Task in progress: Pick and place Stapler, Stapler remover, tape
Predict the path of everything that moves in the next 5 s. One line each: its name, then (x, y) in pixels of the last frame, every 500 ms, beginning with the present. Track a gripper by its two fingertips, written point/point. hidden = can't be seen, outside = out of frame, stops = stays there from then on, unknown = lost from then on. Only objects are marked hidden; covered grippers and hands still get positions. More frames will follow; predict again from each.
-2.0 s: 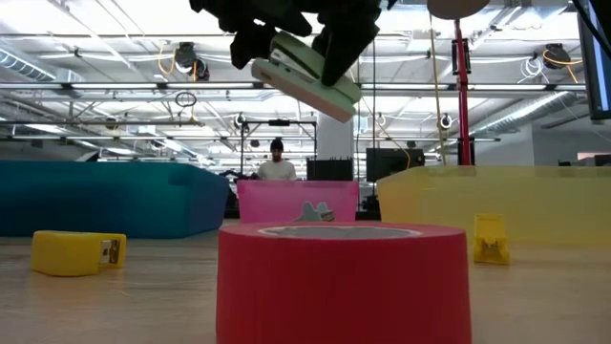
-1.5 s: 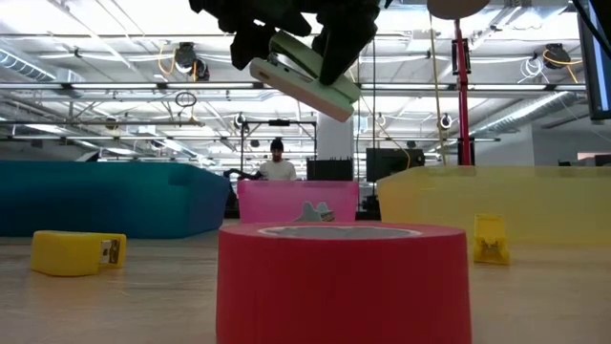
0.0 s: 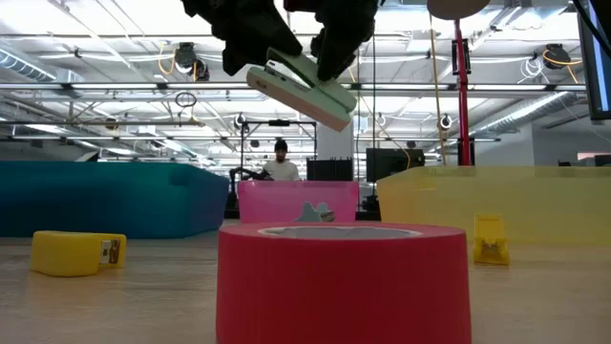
white stapler: (303, 89) (258, 91) (166, 123) (137, 155) hidden hidden hidden hidden hidden hidden hidden
robot's left gripper: (299, 64)/(303, 51) (262, 67)/(266, 57) (176, 97)/(175, 93) (145, 129)/(142, 126) (140, 168)/(135, 167) (122, 194)/(112, 195) (123, 194)/(112, 195) (129, 174)/(118, 171) (147, 125)/(146, 106) (151, 107)/(151, 76) (163, 102)/(164, 76)
robot's right gripper: (323, 82)/(319, 93) (333, 86)/(329, 98) (334, 86)/(332, 99) (333, 85)/(332, 98) (318, 78)/(322, 94) (293, 66)/(301, 84) (293, 66)/(301, 84) (293, 66)/(301, 84) (326, 82)/(332, 98) (449, 83)/(445, 94) outside

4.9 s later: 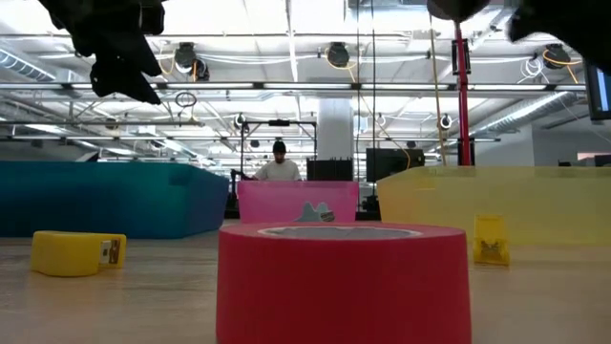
yellow tape roll: hidden hidden hidden hidden hidden hidden hidden (400, 5) hidden hidden (278, 4)
robot's left gripper: (163, 102)/(164, 75) (165, 103)/(167, 77) (164, 103)/(167, 77) (164, 103)/(166, 77) (164, 103)/(166, 77) (164, 103)/(166, 77) (170, 98)/(172, 71) (213, 34)/outside outside outside (285, 9)/outside

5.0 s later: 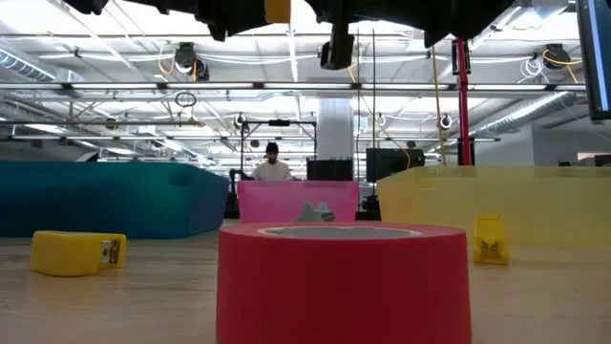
yellow tape roll: (278, 4) (272, 14) (273, 52) (274, 89) (275, 112) hidden hidden hidden hidden hidden hidden
robot's left gripper: (285, 9)/outside (283, 23)/(284, 20) (255, 43)/(255, 41) (255, 73)/(257, 72) (279, 138)/(281, 138) (290, 169)/(292, 169) (279, 195)/(281, 195) (278, 197)/(280, 197) (278, 193)/(287, 195) (230, 148)/(236, 149) (174, 184)/(183, 186)
robot's right gripper: outside outside outside outside outside (360, 3)/(358, 10) (367, 9)/(366, 14) stops

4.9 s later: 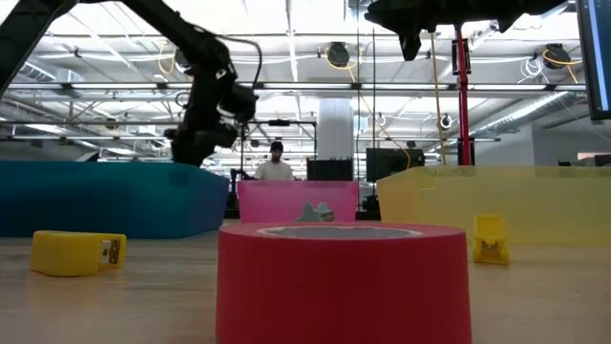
blue tape roll: hidden hidden hidden hidden (231, 131) (303, 119) (305, 163) hidden hidden hidden hidden
robot's left gripper: (179, 177)/(187, 179) (169, 200)/(181, 202) (176, 214)/(188, 216) (170, 213)/(172, 214) (241, 127)/(242, 127) (318, 117)/(319, 116) (308, 173)/(310, 173) (287, 188)/(289, 187) (284, 204)/(288, 204) (283, 205)/(291, 204) (272, 140)/(283, 133)

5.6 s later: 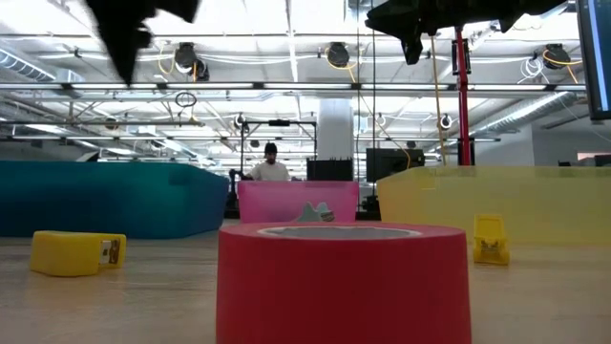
robot's left gripper: (128, 89)/(127, 80) outside outside outside outside outside outside outside outside outside outside
robot's right gripper: (365, 17)/(365, 22) (365, 17)/(365, 22) (365, 17)/(365, 22) (365, 17)/(365, 22) (365, 17)/(365, 22) (365, 17)/(365, 22) (365, 16)/(365, 22) outside outside outside outside

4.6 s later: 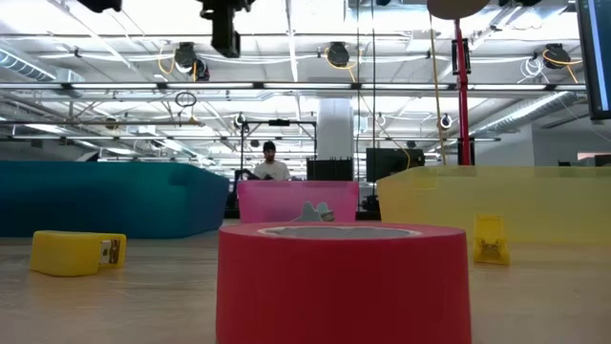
small red tape roll: hidden hidden hidden hidden hidden hidden hidden hidden (309, 146) (308, 172) (306, 187)
robot's left gripper: outside outside outside outside outside (319, 29)/outside (318, 60)/(327, 15) (254, 111)/(275, 75) (207, 106)/(227, 81) stops
robot's right gripper: outside outside outside outside outside outside outside (340, 63)/(341, 63) (313, 137)/(313, 136) (310, 169)/(311, 169) (316, 184)/(317, 183)

